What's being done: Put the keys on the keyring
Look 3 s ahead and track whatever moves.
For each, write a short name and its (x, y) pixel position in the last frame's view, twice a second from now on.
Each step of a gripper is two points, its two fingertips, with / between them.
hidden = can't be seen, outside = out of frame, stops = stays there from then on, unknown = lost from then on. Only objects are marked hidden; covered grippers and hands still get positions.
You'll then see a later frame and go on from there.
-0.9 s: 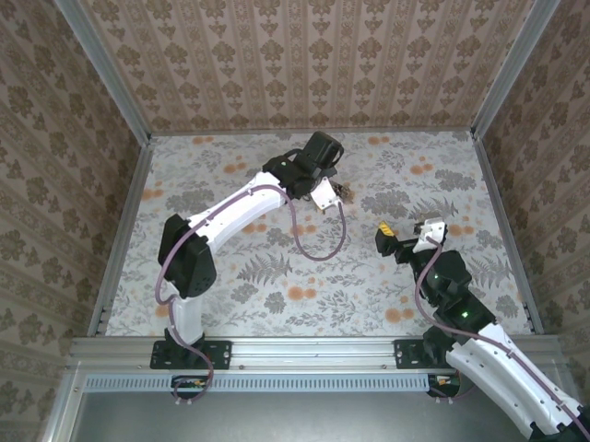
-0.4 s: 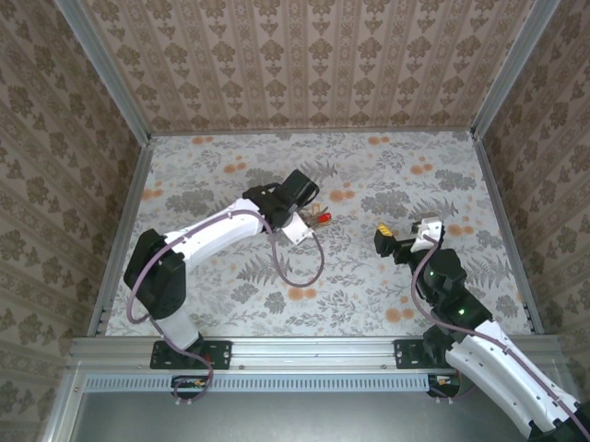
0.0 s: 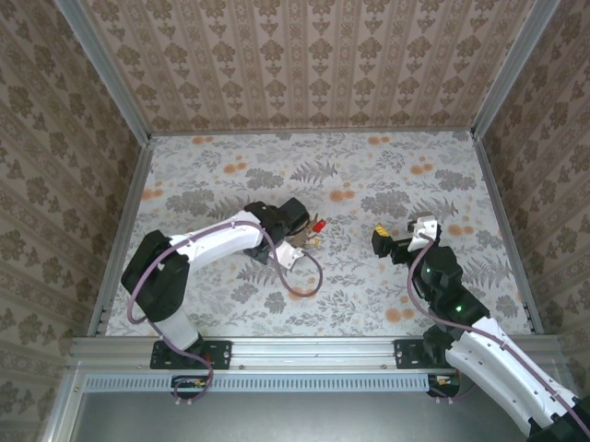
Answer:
large metal keyring with tagged keys: (283, 232) (259, 260) stops
robot's left gripper: (260, 244)/(259, 245) (236, 276)/(235, 287) (231, 235)/(243, 261) (192, 216)/(225, 222) (188, 215)/(219, 218) (182, 207)/(213, 209) (181, 207)/(213, 208)
robot's right gripper: (380, 225)/(415, 219) (378, 226)/(412, 220) (398, 203)/(436, 200) (407, 205)/(446, 202) (389, 222)/(421, 218) (393, 200)/(424, 199) (393, 203)/(425, 203)

